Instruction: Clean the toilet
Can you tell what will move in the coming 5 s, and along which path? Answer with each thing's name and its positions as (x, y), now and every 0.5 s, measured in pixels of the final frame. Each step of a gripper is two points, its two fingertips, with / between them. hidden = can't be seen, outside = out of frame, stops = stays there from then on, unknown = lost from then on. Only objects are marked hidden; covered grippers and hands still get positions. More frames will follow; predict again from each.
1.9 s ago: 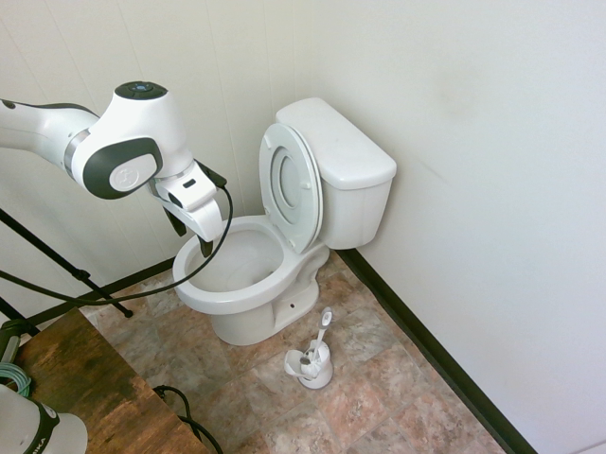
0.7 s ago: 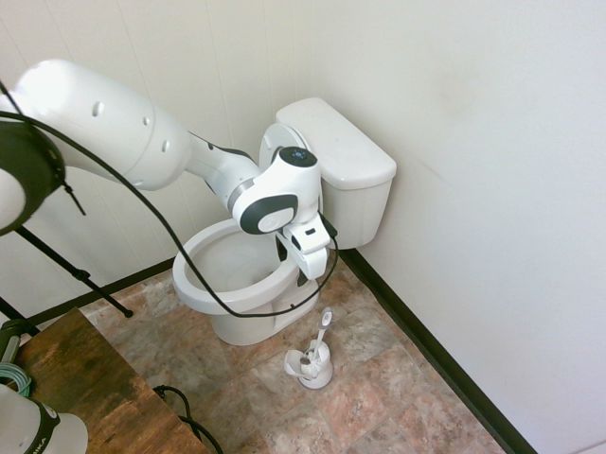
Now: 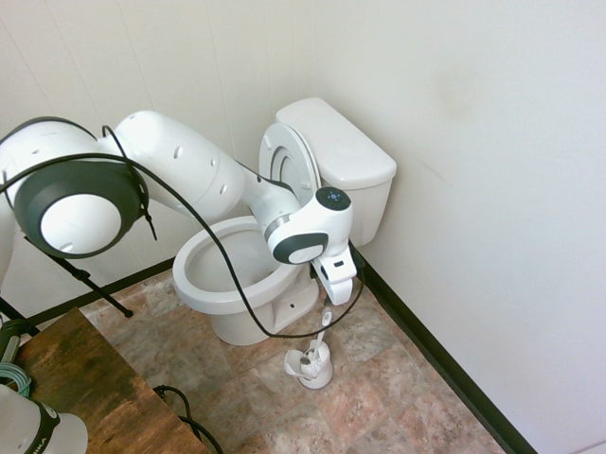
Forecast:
white toilet brush: (315, 343) (315, 343) (315, 343) (315, 343) (315, 343) (315, 344) (315, 347) (314, 350) (313, 353) (308, 343) (280, 302)
robot gripper: (313, 278)/(328, 303) (319, 297)/(331, 322) (321, 307)/(332, 331) (320, 312)/(330, 335) (319, 315)/(328, 335) (322, 319)/(326, 328) (319, 326)/(323, 333) (317, 332)/(321, 339) (315, 337)/(318, 343) (304, 326)/(308, 332) (271, 277)/(275, 282)

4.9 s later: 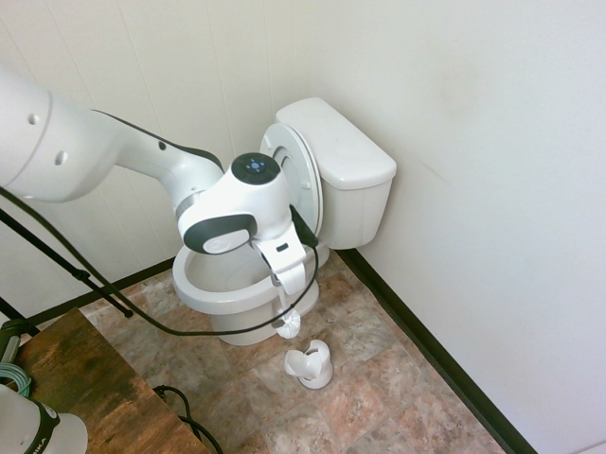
white toilet brush: (285, 307) (247, 268) (245, 255) (252, 249) (259, 242) (251, 245) (243, 248) (234, 258) (234, 264) (248, 268) (250, 263)
robot gripper: (276, 282)/(281, 288) (232, 242)/(236, 247) (228, 230)/(233, 235) (236, 225)/(241, 230) (243, 220)/(248, 225) (236, 224)/(241, 229) (229, 227)/(234, 232) (217, 239)/(222, 244) (218, 249)/(223, 253) (236, 256)/(240, 261) (239, 248)/(244, 253)

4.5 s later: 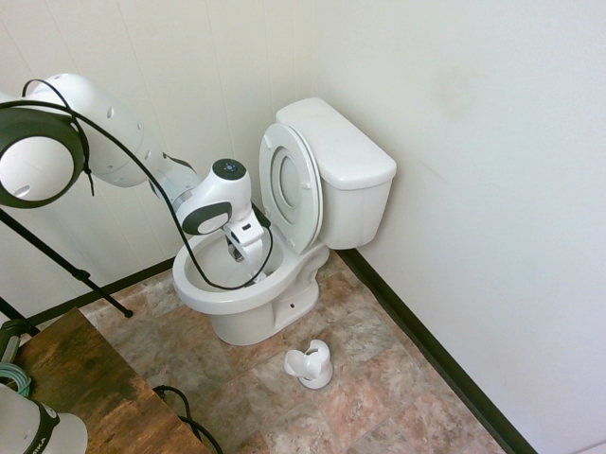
white toilet brush: (249, 269) (250, 263) (252, 256) (252, 251) (243, 251) (261, 260) (292, 284) (316, 316) (316, 335) (311, 338) (310, 339)
robot gripper: (237, 256)/(241, 261) (239, 248)/(244, 253) (241, 240)/(246, 244) (243, 232)/(248, 237) (236, 233)/(240, 239) (254, 245)/(259, 251) (286, 269)/(291, 275) (313, 299)/(317, 305) (315, 315)/(319, 322) stops

